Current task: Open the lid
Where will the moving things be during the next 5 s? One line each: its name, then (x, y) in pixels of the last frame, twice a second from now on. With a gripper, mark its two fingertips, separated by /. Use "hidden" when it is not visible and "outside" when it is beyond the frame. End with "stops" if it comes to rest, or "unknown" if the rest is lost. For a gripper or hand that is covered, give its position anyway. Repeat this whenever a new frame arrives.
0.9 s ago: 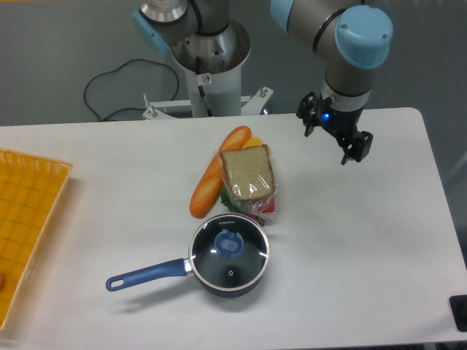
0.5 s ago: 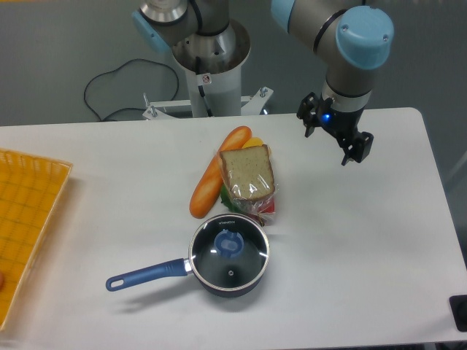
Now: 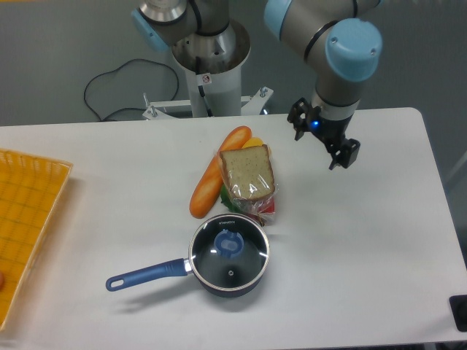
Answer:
gripper: (332, 166)/(300, 139) (312, 171)/(283, 143) (296, 183)/(264, 158) (283, 201)/(249, 178) (275, 214)/(238, 195) (262, 220)/(222, 204) (247, 226)/(207, 213) (247, 234)/(206, 223) (250, 242)/(209, 231) (250, 247)/(210, 235) (250, 248)/(210, 236)

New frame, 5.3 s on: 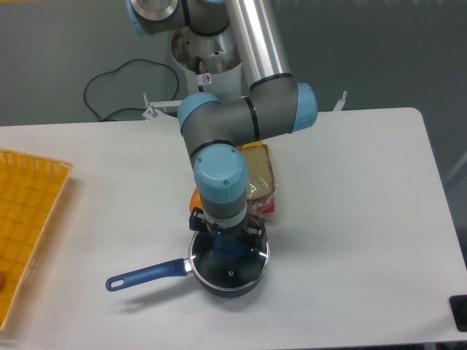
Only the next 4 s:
glass pot lid with blue knob: (229, 252) (229, 252) (229, 252) (229, 252) (230, 253) (230, 252) (230, 249) (232, 243) (242, 233)
gripper: (250, 249)/(210, 237) (249, 250)/(211, 238) (249, 251)/(212, 240) (248, 251)/(214, 242) (246, 251)/(216, 242) (244, 251)/(217, 243) (245, 248)/(218, 240) (247, 240)/(219, 233) (256, 229)/(229, 220)

